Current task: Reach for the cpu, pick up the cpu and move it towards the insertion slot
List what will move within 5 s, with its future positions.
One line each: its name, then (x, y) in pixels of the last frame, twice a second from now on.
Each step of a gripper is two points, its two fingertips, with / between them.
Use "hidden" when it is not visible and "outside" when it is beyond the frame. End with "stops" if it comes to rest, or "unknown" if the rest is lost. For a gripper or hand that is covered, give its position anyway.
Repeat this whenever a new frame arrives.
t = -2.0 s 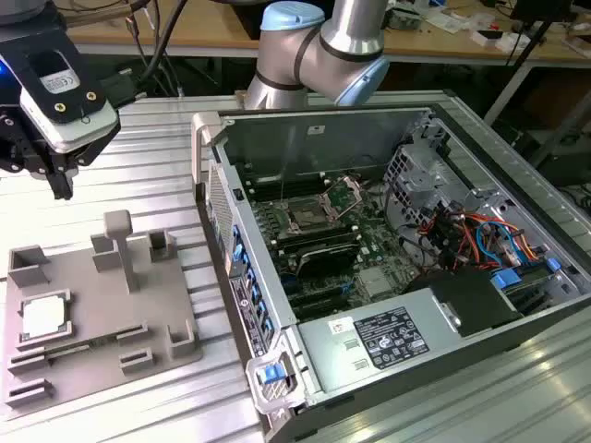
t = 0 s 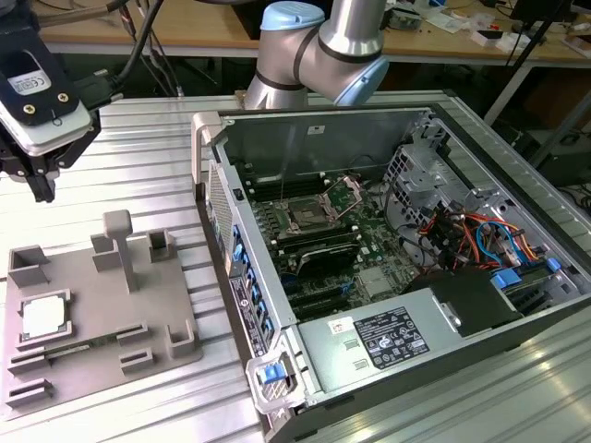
gripper: (50, 198)/(49, 198) (45, 198)/(44, 198) (40, 199)/(40, 199) (36, 199)/(35, 200) (33, 200)/(33, 200) (33, 200)/(32, 200) (31, 200)/(30, 200) (29, 200)/(28, 200) stops

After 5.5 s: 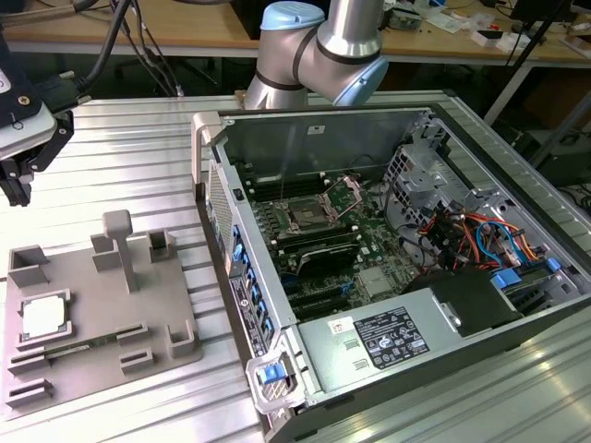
gripper: (26, 202)/(25, 202) (26, 202)/(25, 202) (26, 202)/(25, 202) (26, 202)/(25, 202) (45, 205)/outside (46, 207)/(0, 213) (46, 207)/(0, 213) (46, 207)/(0, 213) (53, 205)/outside (56, 204)/outside (58, 208)/outside

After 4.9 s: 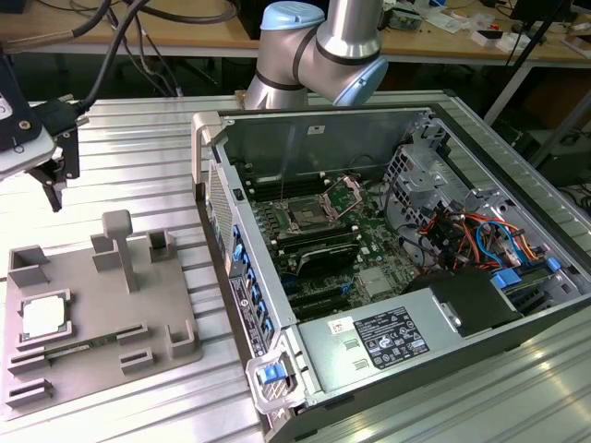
gripper: (57, 206)/outside (59, 211)/outside (60, 214)/outside (62, 217)/outside (63, 219)/outside (64, 222)/outside (65, 225)/(1, 234) (66, 227)/(3, 237) stops

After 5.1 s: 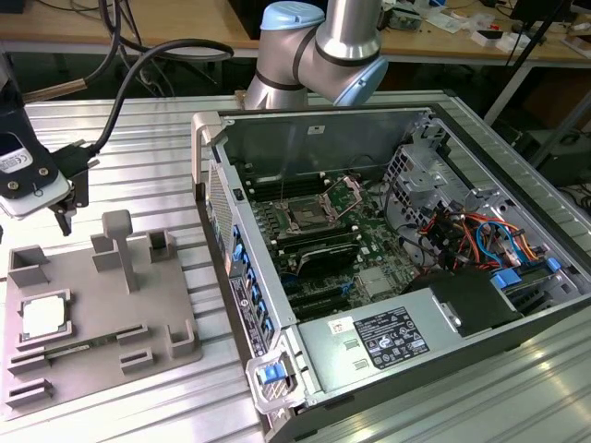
gripper: (67, 230)/(5, 240) (68, 231)/(6, 241) (68, 233)/(7, 243) (69, 233)/(7, 243) (69, 233)/(7, 243) (69, 234)/(7, 244) (68, 238)/(7, 247) (69, 246)/(9, 256) (64, 255)/(3, 266) (56, 259)/outside (55, 264)/outside

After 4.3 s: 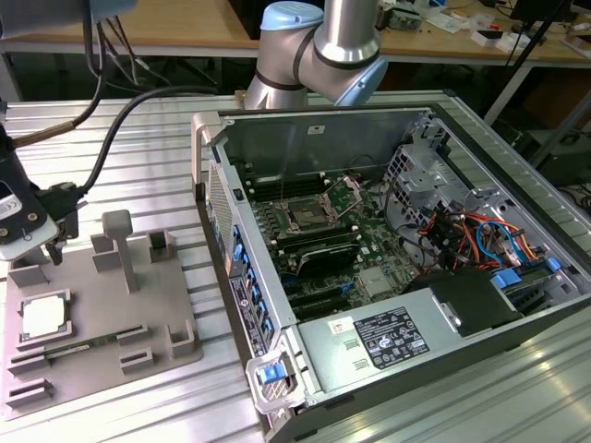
gripper: (59, 258)/outside (54, 261)/outside (57, 268)/outside (57, 269)/outside (57, 269)/outside (58, 270)/outside (59, 275)/(0, 287) (62, 281)/(3, 293) (64, 288)/(7, 300) (66, 293)/(11, 306) (69, 301)/(14, 314)

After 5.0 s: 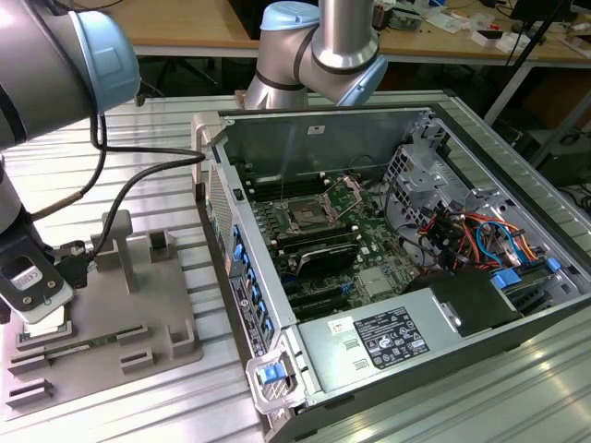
gripper: (69, 301)/(14, 314) (70, 305)/(16, 318) (72, 308)/(19, 321) (72, 309)/(20, 322) (72, 309)/(20, 322) (69, 310)/(24, 321) stops

